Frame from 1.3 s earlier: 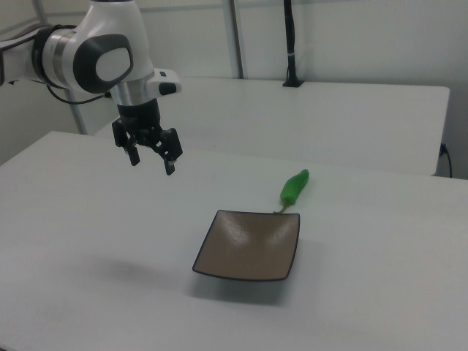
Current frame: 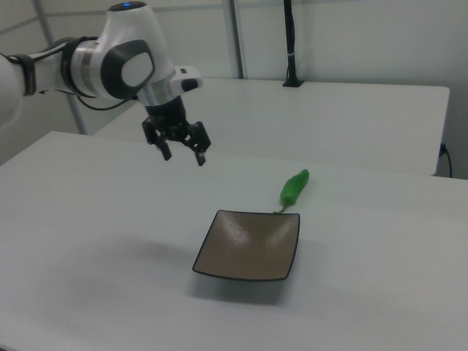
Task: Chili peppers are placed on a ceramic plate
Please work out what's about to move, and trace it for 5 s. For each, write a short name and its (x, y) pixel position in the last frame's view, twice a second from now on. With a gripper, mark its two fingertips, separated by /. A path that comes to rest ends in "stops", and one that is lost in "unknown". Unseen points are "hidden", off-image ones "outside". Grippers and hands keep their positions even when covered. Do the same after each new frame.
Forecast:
green chili pepper: (294, 189) (294, 189) (294, 189) (293, 187) (292, 186) (284, 185) (270, 184) (258, 187) (255, 211) (252, 236) (254, 250)
gripper: (202, 163)/(171, 159) (260, 138)/(230, 133) (290, 156)/(262, 151) (298, 185)/(271, 179) (295, 195)/(275, 190) (294, 186)/(282, 183) (287, 178)/(274, 175) (259, 191)/(245, 189) (246, 211)/(221, 209) (241, 218)/(204, 213) (207, 181)/(177, 170)

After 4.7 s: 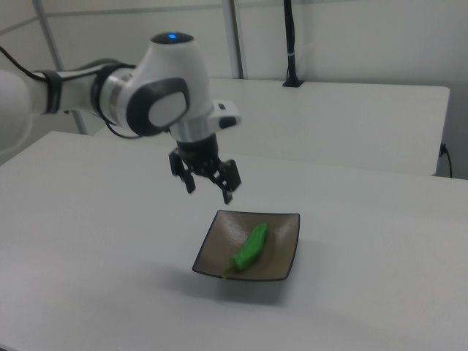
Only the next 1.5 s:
gripper: (229, 202)/(195, 193) (187, 164)/(157, 154) (172, 153)/(141, 150) (173, 154)/(142, 150)

